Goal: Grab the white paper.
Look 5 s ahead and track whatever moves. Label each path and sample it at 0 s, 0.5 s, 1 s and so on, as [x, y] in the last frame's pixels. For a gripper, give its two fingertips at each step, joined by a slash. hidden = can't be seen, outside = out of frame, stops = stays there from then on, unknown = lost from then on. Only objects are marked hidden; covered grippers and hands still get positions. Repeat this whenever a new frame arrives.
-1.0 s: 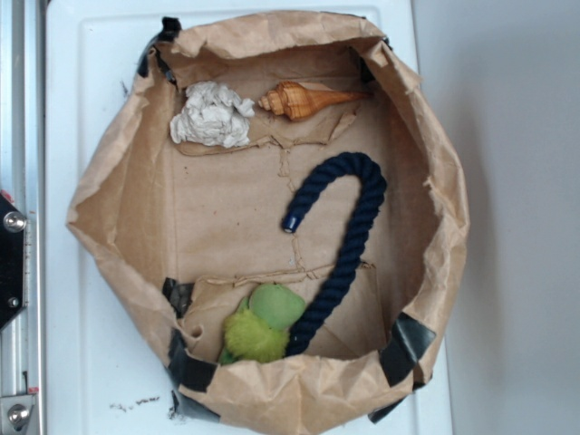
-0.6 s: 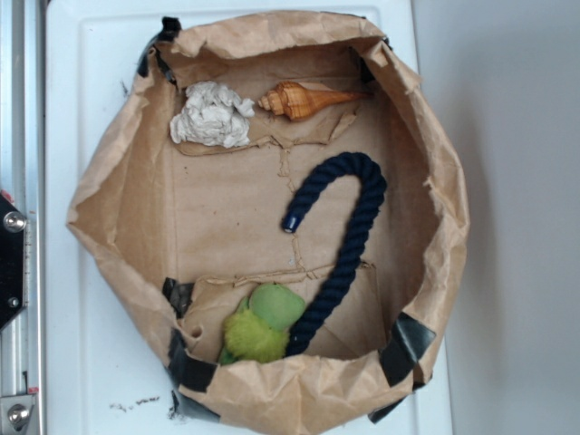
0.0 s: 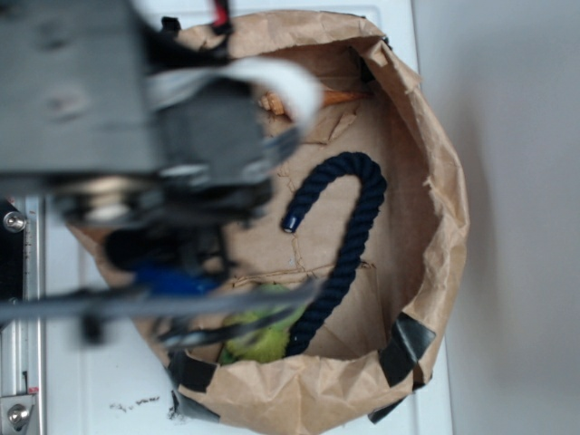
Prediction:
black robot gripper: [150, 181]/[249, 195] [266, 103]/[356, 110] [257, 97]/[344, 116] [142, 88]/[226, 121] [122, 95]/[205, 127] [153, 106]/[233, 133] [198, 116]/[275, 139] [209, 122]/[285, 143] [188, 118]/[263, 136] [193, 107]/[265, 131] [199, 105]/[269, 129]

